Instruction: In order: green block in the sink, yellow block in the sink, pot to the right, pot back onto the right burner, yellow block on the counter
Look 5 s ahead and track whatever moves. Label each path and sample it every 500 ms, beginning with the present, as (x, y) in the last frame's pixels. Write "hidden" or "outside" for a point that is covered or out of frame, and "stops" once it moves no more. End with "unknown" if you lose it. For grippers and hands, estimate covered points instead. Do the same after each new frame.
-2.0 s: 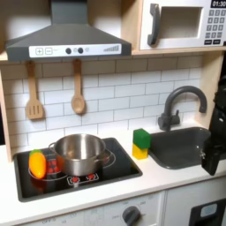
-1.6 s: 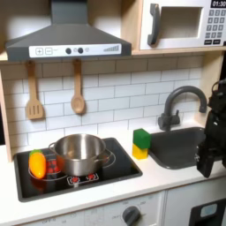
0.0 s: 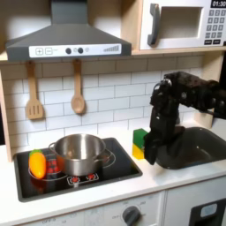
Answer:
gripper: (160, 155) (150, 151) (140, 145) (126, 144) (125, 144) (130, 141) (141, 137) (149, 132) (149, 136) (144, 136) (147, 135)

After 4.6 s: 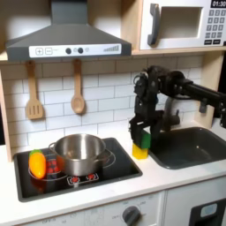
green block: (142, 139) (143, 139) (144, 138) (145, 139) (154, 141) (175, 143) (177, 152) (173, 163) (170, 167) stops
gripper: (145, 135) (147, 135) (146, 137) (146, 138) (159, 137) (179, 141) (180, 148) (179, 149) (179, 148) (177, 141) (163, 137)

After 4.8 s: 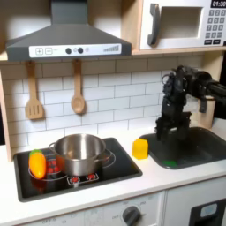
yellow block: (140, 149) (140, 149) (140, 149) (140, 149) (140, 149) (140, 149) (141, 149) (141, 149) (142, 149) (148, 143) (162, 138)
gripper: (170, 137) (156, 138) (150, 141) (146, 142) (142, 142) (144, 145) (143, 148) (143, 150) (144, 150) (150, 142) (164, 138)

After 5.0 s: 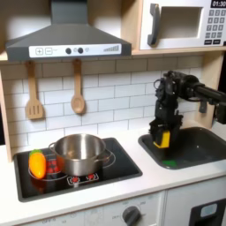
yellow block: (162, 138) (171, 140) (176, 142) (181, 145) (182, 148) (183, 151) (184, 155) stops
gripper: (164, 138) (172, 141) (178, 145) (183, 145) (186, 149) (186, 150) (188, 147) (191, 137) (176, 141) (160, 142) (141, 134)

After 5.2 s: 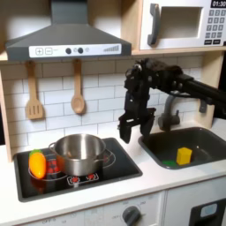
steel pot: (80, 155) (80, 155) (79, 154) (78, 153) (76, 156) (84, 155) (87, 154) (101, 151) (115, 149) (123, 147) (126, 147)
gripper: (133, 135) (111, 137) (85, 130) (67, 140) (84, 151) (91, 150) (93, 149) (110, 149) (123, 146) (130, 145) (134, 144)

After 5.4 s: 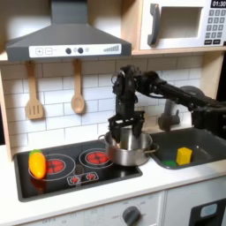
gripper: (125, 134) (123, 130) (148, 136) (184, 150) (203, 160) (203, 160) (201, 159) (182, 153) (166, 145) (154, 147) (144, 136)

